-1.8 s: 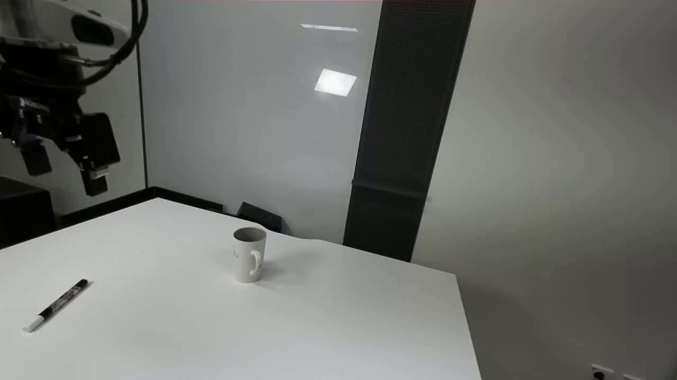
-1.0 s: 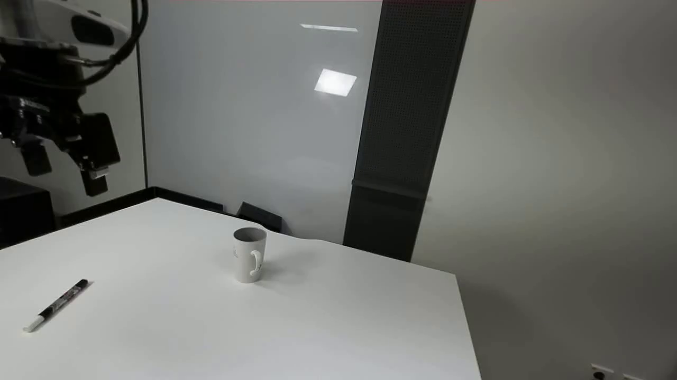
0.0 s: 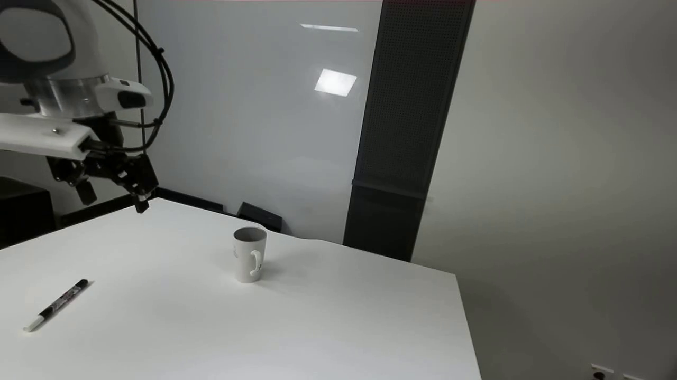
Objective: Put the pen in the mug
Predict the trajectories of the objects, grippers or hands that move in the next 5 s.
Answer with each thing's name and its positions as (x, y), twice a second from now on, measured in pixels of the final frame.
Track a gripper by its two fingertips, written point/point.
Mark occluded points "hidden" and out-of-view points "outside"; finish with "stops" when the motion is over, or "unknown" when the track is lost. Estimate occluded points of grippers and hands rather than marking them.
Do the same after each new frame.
black and white marker pen: (57, 305) (57, 305) (57, 305) (57, 305) (57, 305) (57, 305) (57, 305) (57, 305) (64, 304) (78, 303) (115, 282)
gripper: (142, 208)/(93, 201) (137, 237)/(92, 230) (109, 259)/(62, 255) (84, 270)/(35, 266) (84, 288)/(34, 286) (76, 303)/(24, 305) (72, 305)/(22, 305) (67, 313)/(19, 312) (60, 323)/(21, 322) (58, 320)/(41, 319) (99, 306)/(88, 305)

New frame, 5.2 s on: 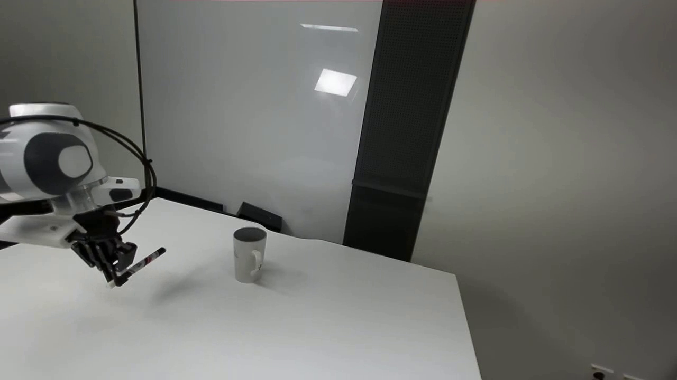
black and white marker pen: (137, 267) (172, 214) (202, 188) (230, 185) (236, 188) stops
gripper: (123, 282)/(113, 280) (154, 223)/(147, 221) (181, 188)/(177, 185) (211, 178)/(211, 173) (218, 188)/(221, 182) (218, 185)/(223, 179) (218, 179)/(224, 173) stops

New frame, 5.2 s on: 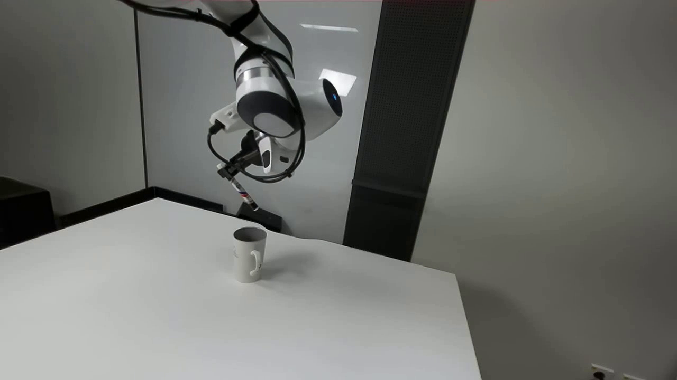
black and white marker pen: (238, 187) (244, 197) (251, 207) (246, 207) (244, 211) (236, 204) (235, 199) (240, 204) (243, 213) (237, 217) (245, 225)
gripper: (221, 177)/(227, 171) (235, 184)/(242, 179) (236, 196)/(242, 191) (231, 197)/(237, 192) (228, 202)/(234, 197) (220, 196)/(226, 190) (219, 190)/(225, 185) (224, 194)/(230, 189) (226, 203)/(232, 198) (220, 207)/(226, 201) (228, 214)/(235, 209)

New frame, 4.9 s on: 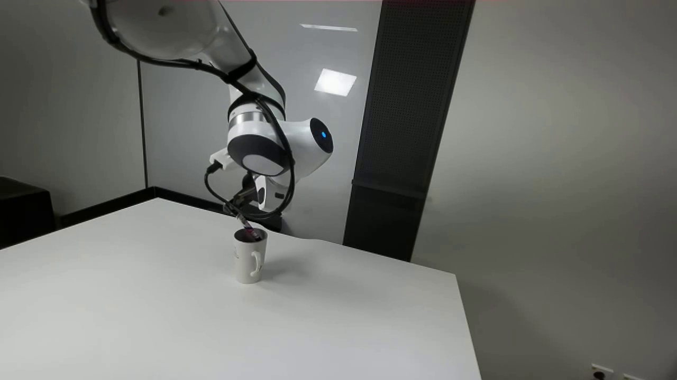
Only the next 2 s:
black and white marker pen: (244, 223) (248, 240) (249, 243) stops
gripper: (227, 212)/(234, 207) (226, 224)/(236, 216) (203, 216)/(216, 198) (184, 201)/(186, 182) (168, 204)/(154, 192)

